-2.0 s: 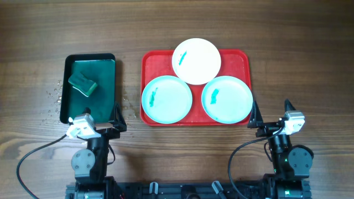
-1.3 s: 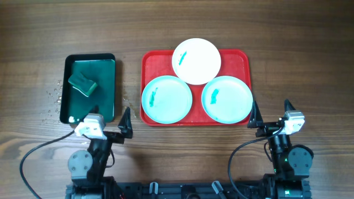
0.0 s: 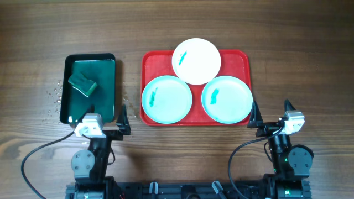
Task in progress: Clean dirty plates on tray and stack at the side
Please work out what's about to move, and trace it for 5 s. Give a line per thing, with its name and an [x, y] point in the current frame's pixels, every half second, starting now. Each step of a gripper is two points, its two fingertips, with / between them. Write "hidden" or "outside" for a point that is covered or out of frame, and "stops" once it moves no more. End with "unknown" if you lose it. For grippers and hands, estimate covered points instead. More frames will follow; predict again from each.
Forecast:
robot's left gripper: [94, 105]/[123, 105] [115, 103]/[142, 128] [90, 70]/[120, 67] [81, 89]/[101, 72] [80, 92]/[94, 73] [86, 92]/[93, 82] [79, 90]/[94, 71] [77, 82]/[84, 73] [75, 94]/[90, 75] [93, 88]/[93, 87] [79, 85]/[92, 67]

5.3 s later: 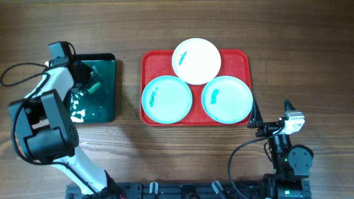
robot's left gripper: [85, 78]/[85, 77] [82, 92]/[94, 77] [92, 90]/[102, 76] [97, 91]/[97, 91] [80, 86]/[91, 72] [76, 88]/[90, 70] [97, 88]/[98, 87] [102, 92]/[103, 91] [88, 87]/[102, 68] [86, 79]/[87, 78] [84, 92]/[97, 76]

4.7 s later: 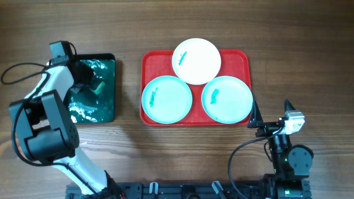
green sponge: [92, 83] [93, 84] [95, 85] [94, 86] [92, 85] [89, 84] [76, 66] [94, 79] [144, 93] [168, 101] [165, 100]
robot's left gripper: [84, 84]/[90, 76] [97, 89]/[100, 85] [96, 90]/[108, 70] [95, 84]/[95, 83] [81, 68]/[81, 68] [86, 79]/[86, 79] [70, 64]/[70, 64] [76, 51]/[76, 51] [148, 90]/[148, 90] [166, 98]/[172, 97] [135, 85]/[161, 76]

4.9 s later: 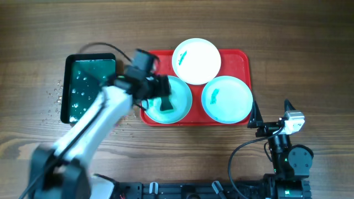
robot's left gripper: [146, 90]/[169, 84] [118, 102]/[144, 91] [117, 103]/[144, 92] [117, 103]/[144, 92] [118, 101]/[145, 90] [118, 100]/[145, 89] [118, 99]/[145, 88] [118, 99]/[145, 88] [127, 96]/[148, 87] [153, 99]/[161, 94] [168, 103]/[170, 102]
robot's right gripper: [254, 101]/[284, 100] [255, 100]/[283, 97] [260, 124]/[248, 109] [252, 97]/[273, 104] [202, 79]/[222, 79] [179, 90]/[199, 87] [183, 93]/[193, 91] [191, 92]/[195, 92] [189, 94]/[190, 94] stops

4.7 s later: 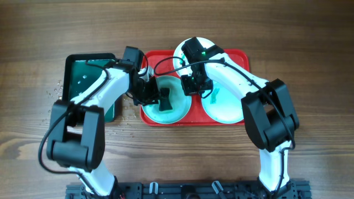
green sponge: [165, 99] [156, 98] [147, 96] [160, 88] [161, 88] [167, 89] [168, 95] [149, 95] [136, 87] [96, 90] [87, 91]
light teal plate: [166, 99] [164, 98] [162, 97] [164, 98] [168, 98] [169, 100] [166, 103] [163, 104] [164, 104] [169, 90] [168, 85]
light teal plate: [226, 99] [224, 101] [222, 103] [222, 103] [222, 103] [222, 103] [221, 105] stops
red tray: [196, 87] [194, 88] [192, 88] [192, 88] [192, 88] [192, 88] [191, 91] stops
robot's left gripper: [160, 101]/[166, 98] [166, 103]/[166, 103] [143, 96]/[143, 96] [167, 91]/[167, 91] [160, 89]/[160, 89] [171, 91]/[171, 91] [166, 98]/[166, 98] [143, 103]/[143, 102] [133, 88]/[133, 88] [89, 88]/[89, 87] [83, 89]/[84, 89]
robot's right gripper: [189, 94]/[190, 94] [189, 94]/[190, 94] [187, 95]/[187, 95] [185, 97]/[186, 97] [192, 100]/[192, 100] [192, 98]/[192, 98] [190, 100]/[190, 100] [188, 101]/[188, 101] [188, 101]/[188, 101] [192, 84]/[192, 84] [190, 77]/[190, 77]

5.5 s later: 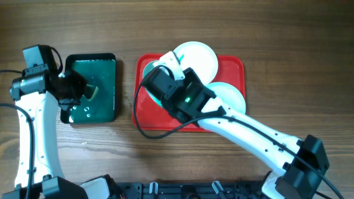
green sponge: [87, 91] [87, 91] [87, 91] [87, 91] [90, 89] [97, 87] [104, 86] [107, 85] [120, 85] [144, 90] [158, 97]
light teal plate: [165, 84] [161, 78] [196, 69] [230, 60] [255, 70] [269, 79] stops
white plate: [194, 65] [194, 65] [194, 65] [194, 65] [194, 65] [194, 65] [194, 65] [181, 74] [166, 88] [162, 95] [160, 97]
robot's left gripper: [84, 89]/[84, 89] [84, 89]/[84, 89] [84, 89]/[84, 89] [84, 90]/[84, 89] [85, 89]/[86, 89] [92, 86]/[92, 86] [103, 84]/[103, 84] [103, 84]/[103, 84] [114, 83]/[114, 83] [154, 91]/[154, 91] [152, 98]/[152, 98]
robot's right gripper: [184, 74]/[184, 74] [169, 67]/[169, 67] [167, 70]/[167, 70] [249, 58]/[249, 58] [295, 78]/[297, 79] [253, 60]/[266, 66] [206, 68]/[223, 70] [208, 73]/[208, 73] [186, 90]/[187, 90] [183, 94]/[183, 94] [183, 95]/[183, 94]

